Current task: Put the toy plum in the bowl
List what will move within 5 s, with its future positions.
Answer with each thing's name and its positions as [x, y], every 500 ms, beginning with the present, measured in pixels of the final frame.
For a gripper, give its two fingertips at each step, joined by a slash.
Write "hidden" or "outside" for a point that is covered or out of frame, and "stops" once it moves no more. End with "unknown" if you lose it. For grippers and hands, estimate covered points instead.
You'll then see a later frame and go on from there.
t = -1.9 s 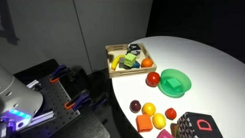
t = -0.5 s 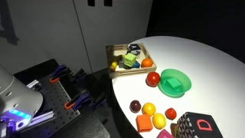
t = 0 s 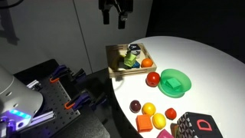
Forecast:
gripper: [121, 30]/[107, 25] [131, 49]/[119, 41] [132, 59]/[124, 47] [132, 59]/[123, 48] [132, 62]/[124, 50] [136, 69]/[128, 57] [139, 84]/[130, 71] [141, 101]/[130, 86] [140, 108]/[130, 93] [140, 112]/[130, 97] [141, 113]/[130, 98]

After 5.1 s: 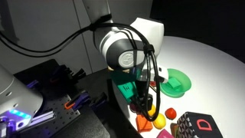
dark purple toy plum: [135, 106] [135, 106] [135, 106] [135, 106] [135, 106] [135, 107] [142, 98] [148, 90] [155, 81] [162, 80] [169, 80]
gripper: [141, 113]/[131, 98] [141, 113]/[131, 99] [141, 111]/[131, 96] [140, 111]/[130, 97] [139, 113]/[130, 99] [137, 112]/[132, 103] [143, 108]/[137, 99] [148, 98]/[142, 89] [157, 89]/[151, 81] [169, 84]/[164, 76] [173, 85]/[168, 77]

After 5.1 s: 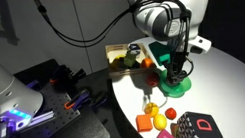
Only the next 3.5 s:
gripper: [173, 84]/[169, 77] [176, 86]/[169, 73] [173, 82]/[166, 70] [169, 73]/[160, 61] [159, 66]/[150, 54] [152, 58]/[143, 48] [149, 47]/[140, 38] [147, 38]/[136, 28]

